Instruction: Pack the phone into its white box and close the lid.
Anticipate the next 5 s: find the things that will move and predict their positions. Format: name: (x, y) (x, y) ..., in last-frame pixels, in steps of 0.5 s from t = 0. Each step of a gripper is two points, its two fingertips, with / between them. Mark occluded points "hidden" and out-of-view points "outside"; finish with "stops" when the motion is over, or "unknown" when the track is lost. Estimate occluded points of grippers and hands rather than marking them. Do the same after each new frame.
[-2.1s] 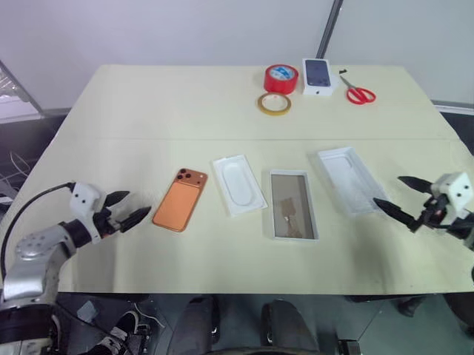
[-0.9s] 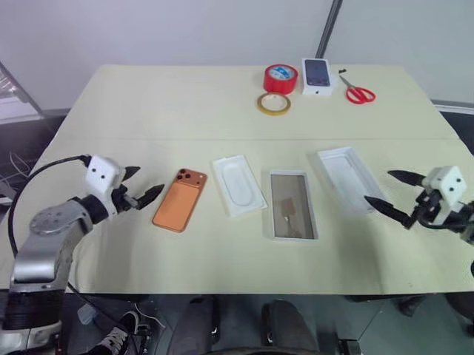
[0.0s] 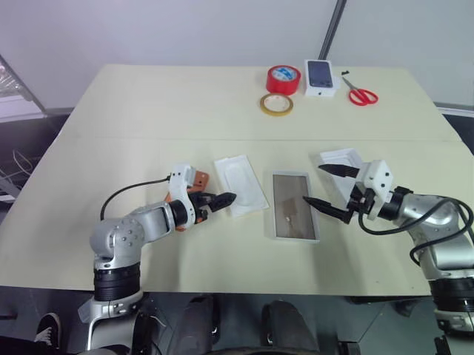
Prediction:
white moulded insert tray: (241, 186) (246, 186) (252, 183) (244, 182) (247, 162) (256, 158) (271, 178) (267, 186) (270, 186) (263, 203) (258, 203)
white box base with brown interior: (295, 206) (299, 208) (299, 208) (299, 206) (282, 197) (270, 190) (270, 189) (268, 189) (270, 189) (263, 205) (258, 205)
left gripper: (236, 195)/(219, 196) (247, 184)/(241, 189) (241, 189)/(238, 192) (233, 188)/(230, 190) (235, 169)/(232, 171) (244, 165)/(241, 167) (258, 183)/(256, 186) (256, 167)/(253, 170) (222, 169)/(202, 162) (221, 169)/(201, 163) (186, 162)/(180, 168)
right gripper: (302, 197)/(318, 166) (301, 196)/(316, 166) (302, 203)/(317, 173) (293, 266)/(294, 228) (275, 235)/(277, 220) (274, 223)/(277, 210) (306, 228)/(311, 202) (285, 179)/(293, 162) (258, 192)/(260, 190) (258, 225)/(261, 223) (256, 189)/(258, 187)

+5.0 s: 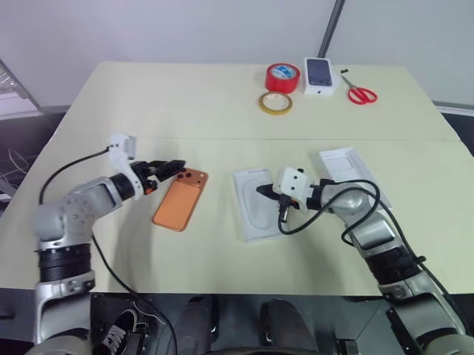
orange phone: (180, 200) (180, 200) (178, 200) (177, 200) (176, 200) (180, 196) (189, 191) (192, 187) (193, 184) (196, 180) (210, 169)
white moulded insert tray: (258, 203) (258, 203) (246, 205) (243, 206) (243, 206) (242, 206) (242, 206) (241, 201) (236, 189) (232, 181) (235, 185)
white box base with brown interior: (258, 205) (258, 205) (246, 206) (243, 208) (243, 208) (242, 208) (242, 208) (241, 203) (236, 190) (232, 183) (235, 186)
left gripper: (186, 162)/(180, 168) (168, 189)/(163, 193) (177, 195)/(169, 199) (185, 198)/(174, 203) (182, 200)/(175, 203) (186, 197)/(180, 200) (195, 191)/(188, 195) (197, 187)/(191, 191) (199, 184)/(192, 189) (202, 180)/(195, 185) (215, 169)/(208, 175)
right gripper: (256, 189)/(258, 187) (207, 188)/(210, 186) (197, 206)/(198, 203) (194, 205)/(195, 202) (193, 205)/(195, 202) (214, 225)/(215, 210) (244, 254)/(241, 228) (237, 244)/(236, 227) (230, 225)/(231, 213) (226, 217)/(231, 200) (232, 202)/(239, 184)

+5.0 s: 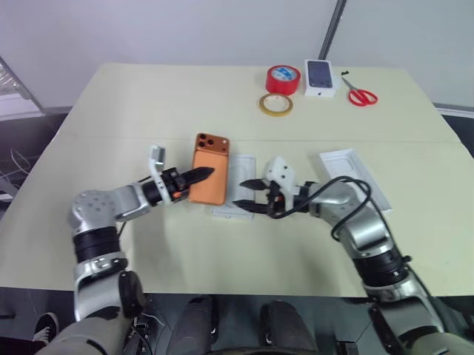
orange phone: (210, 169) (235, 183) (234, 185) (241, 186) (279, 190) (306, 200) (303, 199) (300, 199) stops
white moulded insert tray: (235, 185) (234, 185) (234, 185) (242, 185) (279, 190) (306, 200) (303, 199) (300, 199) stops
white box base with brown interior: (235, 186) (234, 187) (234, 187) (242, 188) (279, 192) (307, 202) (304, 201) (301, 201) (300, 200) stops
white box lid with orange phone picture: (355, 183) (353, 182) (353, 182) (356, 183) (367, 189) (365, 187) (362, 185) (359, 183) (356, 182) (352, 180) (339, 171)
left gripper: (215, 169)/(208, 175) (233, 166)/(222, 180) (218, 175)/(211, 182) (213, 183)/(210, 186) (258, 192)/(256, 194) (282, 198)/(278, 198) (265, 188)/(255, 174) (247, 185)/(233, 160) (227, 212)/(220, 179) (228, 220)/(220, 186) (229, 213)/(218, 182)
right gripper: (232, 202)/(239, 184) (260, 195)/(268, 179) (261, 190)/(267, 180) (269, 186)/(271, 183) (299, 195)/(301, 192) (326, 203)/(329, 200) (328, 196)/(336, 196) (327, 193)/(341, 194) (321, 201)/(339, 196) (326, 203)/(342, 199) (328, 190)/(332, 188)

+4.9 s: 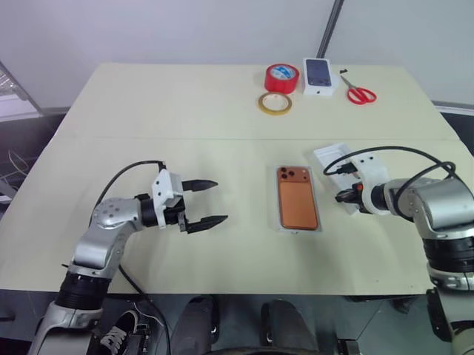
white box base with brown interior: (298, 199) (298, 199) (298, 199) (299, 199) (302, 200) (302, 200) (302, 201) (303, 202) (305, 203) (308, 204) (310, 206)
white box lid with orange phone picture: (346, 179) (313, 138) (279, 133) (258, 180) (273, 186) (292, 196) (295, 196) (301, 197) (304, 198) (307, 199) (309, 202)
left gripper: (228, 216)/(218, 183) (232, 203)/(218, 174) (235, 190)/(224, 172) (243, 184)/(240, 179) (266, 190)/(262, 186) (299, 200)/(296, 196) (289, 199)/(286, 195) (276, 195)/(273, 191) (287, 192)/(284, 188) (297, 189)/(294, 185) (306, 189)/(303, 184)
right gripper: (335, 198)/(338, 195) (302, 157)/(307, 160) (271, 152)/(276, 158) (256, 195)/(261, 200) (270, 189)/(277, 195) (330, 181)/(336, 189) (323, 179)/(327, 183) (320, 178)/(322, 177) (316, 185)/(318, 184) (311, 192)/(314, 191) (309, 200)/(312, 198)

